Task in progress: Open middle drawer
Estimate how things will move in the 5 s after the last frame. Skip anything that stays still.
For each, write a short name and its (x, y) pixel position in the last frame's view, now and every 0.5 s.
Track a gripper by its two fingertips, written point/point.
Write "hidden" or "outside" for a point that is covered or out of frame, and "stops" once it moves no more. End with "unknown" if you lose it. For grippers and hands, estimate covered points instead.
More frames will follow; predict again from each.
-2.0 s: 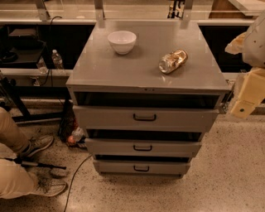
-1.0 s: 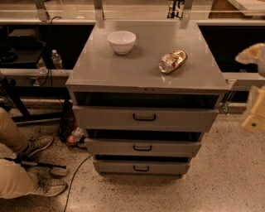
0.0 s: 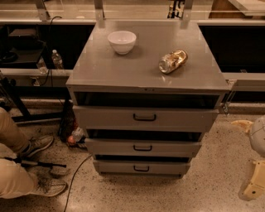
robot gripper: (232, 123)/(243, 197) (227, 126)/(238, 198) (214, 133)/(224, 199) (204, 139)/(212, 198) (198, 140)/(205, 196) (194, 143)/(203, 197) (187, 147)/(200, 198) (181, 144)/(190, 188) (176, 141)/(183, 183) (173, 139)/(177, 179) (172, 137)/(175, 175)

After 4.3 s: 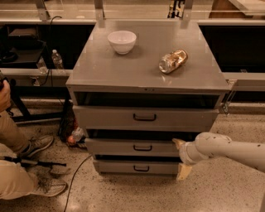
gray drawer with black handle: (143, 146) (143, 146) (143, 146) (143, 146) (143, 148) (142, 150) (142, 151) (142, 153) (142, 154) (142, 156) (142, 159)
robot gripper: (173, 140)/(178, 180) (172, 137)/(176, 176) (171, 135)/(174, 173) (171, 136)/(173, 170) (174, 141)/(175, 167) (176, 146)/(176, 164) (178, 150)/(177, 164) (179, 153)/(178, 167) (180, 155)/(179, 169) (182, 160)/(182, 173) (184, 166)/(184, 180)

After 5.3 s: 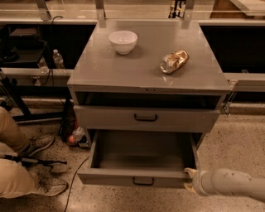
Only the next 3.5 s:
gray drawer with black handle: (142, 161) (142, 163) (142, 165) (141, 167) stops
robot gripper: (185, 170)/(184, 184) (186, 175)/(185, 190) (188, 179)/(186, 196) (187, 183)/(187, 200) (187, 183)/(187, 200) (188, 184)/(188, 204) (191, 176)/(192, 209) (195, 165)/(195, 210)

